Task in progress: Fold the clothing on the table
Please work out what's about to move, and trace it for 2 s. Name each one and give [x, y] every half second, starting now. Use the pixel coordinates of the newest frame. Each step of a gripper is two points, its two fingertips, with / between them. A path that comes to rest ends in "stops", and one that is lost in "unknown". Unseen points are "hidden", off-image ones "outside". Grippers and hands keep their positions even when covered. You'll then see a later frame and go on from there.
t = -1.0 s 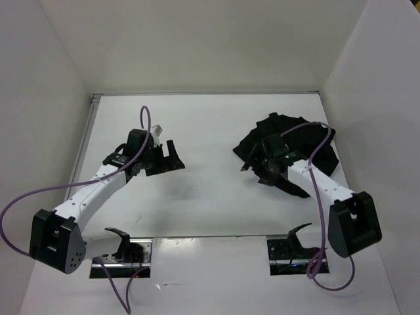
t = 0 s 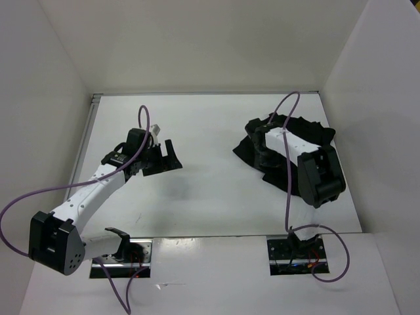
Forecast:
black garment: [291, 151] [277, 154] [239, 146] [229, 157] [226, 157]
robot's left gripper: [162, 170]/[181, 166] [160, 170]/[180, 166] [160, 171]/[179, 167] [161, 173]/[180, 168] [171, 162]/[188, 157]
robot's right gripper: [267, 170]/[285, 170] [275, 176]/[275, 176] [236, 131]/[236, 131] [261, 151]/[273, 156] [242, 175]/[255, 179]

